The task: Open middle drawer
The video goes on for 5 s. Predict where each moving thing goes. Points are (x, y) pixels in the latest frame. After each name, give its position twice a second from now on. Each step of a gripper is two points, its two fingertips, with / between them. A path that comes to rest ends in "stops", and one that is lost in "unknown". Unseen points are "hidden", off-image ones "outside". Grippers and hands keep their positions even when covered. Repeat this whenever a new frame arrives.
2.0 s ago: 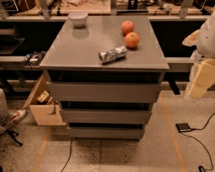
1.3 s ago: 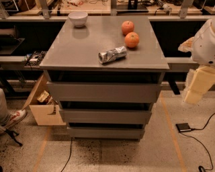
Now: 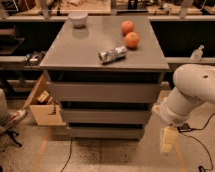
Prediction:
robot gripper: (153, 109)/(165, 153) (148, 111)/(160, 154) (136, 116)/(147, 156) (124, 120)/(134, 158) (118, 122)/(127, 159) (119, 116)/(126, 152) (120, 110)/(124, 143) (122, 107)/(123, 139) (123, 105)/(123, 136) (124, 105)/(123, 135) (124, 106)/(122, 132)

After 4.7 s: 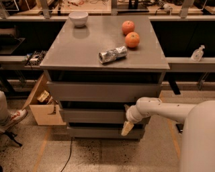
grey drawer: (105, 111) (105, 111) (105, 111) (105, 113) (105, 116) (105, 116) (105, 116) (105, 116) (105, 116) (105, 118) (105, 119)
robot gripper: (125, 105)/(123, 135) (124, 106)/(122, 131) (124, 108)/(121, 126) (123, 111)/(121, 122) (122, 116)/(121, 125) (122, 116)/(121, 125) (122, 116)/(121, 125) (123, 115)/(121, 127) (127, 114)/(125, 136) (133, 114)/(129, 144) (137, 117)/(131, 147)

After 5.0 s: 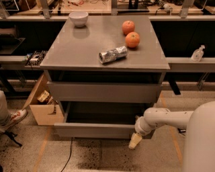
grey drawer: (105, 119) (104, 122) (104, 124) (104, 125) (103, 128) (103, 129) (103, 130) (103, 131) stops
robot gripper: (137, 117)/(131, 147) (143, 124)/(135, 155) (148, 131)/(138, 163) (149, 136)/(139, 161) (148, 144)/(141, 155) (147, 145)/(143, 152) (148, 147)/(143, 154) (149, 149)/(145, 156) (151, 149)/(147, 156) (153, 147)/(146, 160) (158, 140)/(144, 169)

